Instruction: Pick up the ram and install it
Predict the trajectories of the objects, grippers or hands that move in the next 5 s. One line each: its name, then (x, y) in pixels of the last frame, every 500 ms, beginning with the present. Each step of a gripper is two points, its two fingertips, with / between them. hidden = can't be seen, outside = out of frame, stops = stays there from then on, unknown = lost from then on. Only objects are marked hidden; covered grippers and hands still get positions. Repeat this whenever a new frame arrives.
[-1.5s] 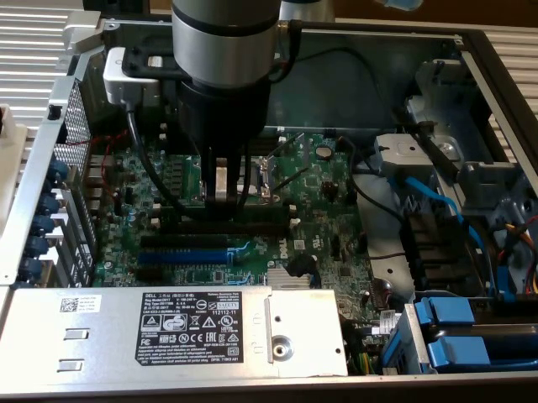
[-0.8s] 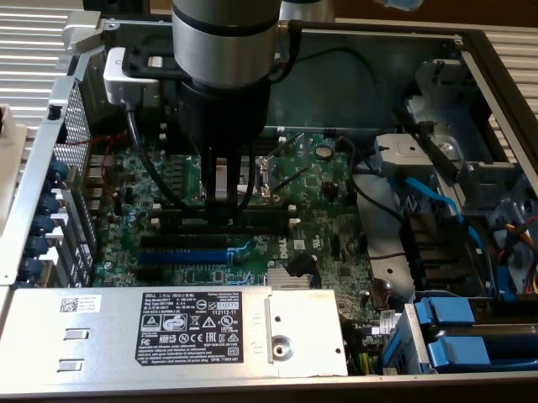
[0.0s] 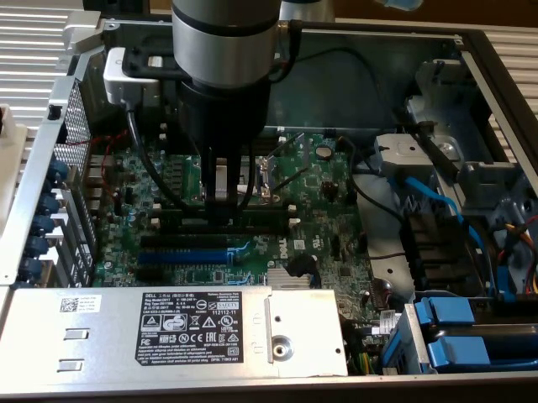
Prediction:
gripper: (220, 205)/(220, 221) (220, 202)/(220, 219) (220, 199)/(220, 216) (220, 199)/(220, 216) (220, 199)/(220, 216) (220, 205)/(220, 210) stops

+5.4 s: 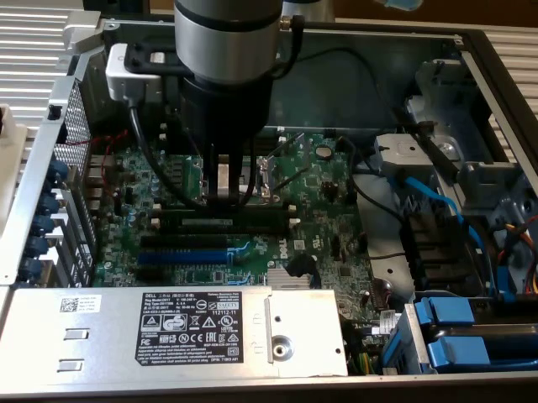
gripper: (222, 209)/(222, 210) (222, 213)/(222, 213) (220, 202)/(220, 203) (237, 202)/(237, 202) (257, 202)/(257, 202) (268, 204)/(268, 205) (273, 208)/(273, 208) (274, 211)/(274, 211) (274, 210)/(274, 210) (259, 200)/(259, 201) (235, 200)/(235, 201)

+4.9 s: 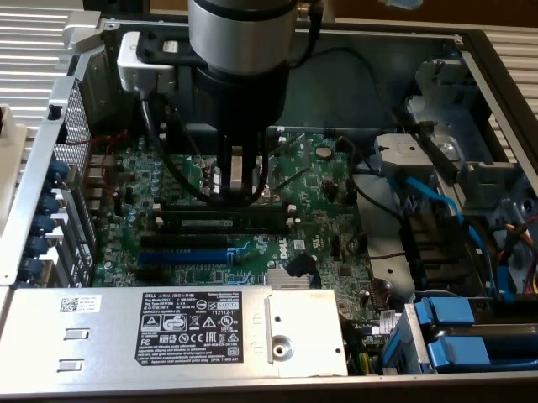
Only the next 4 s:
gripper: (240, 200)/(240, 201) (223, 200)/(223, 201) (209, 201)/(209, 201) (200, 206)/(200, 207) (200, 211)/(200, 212) stops

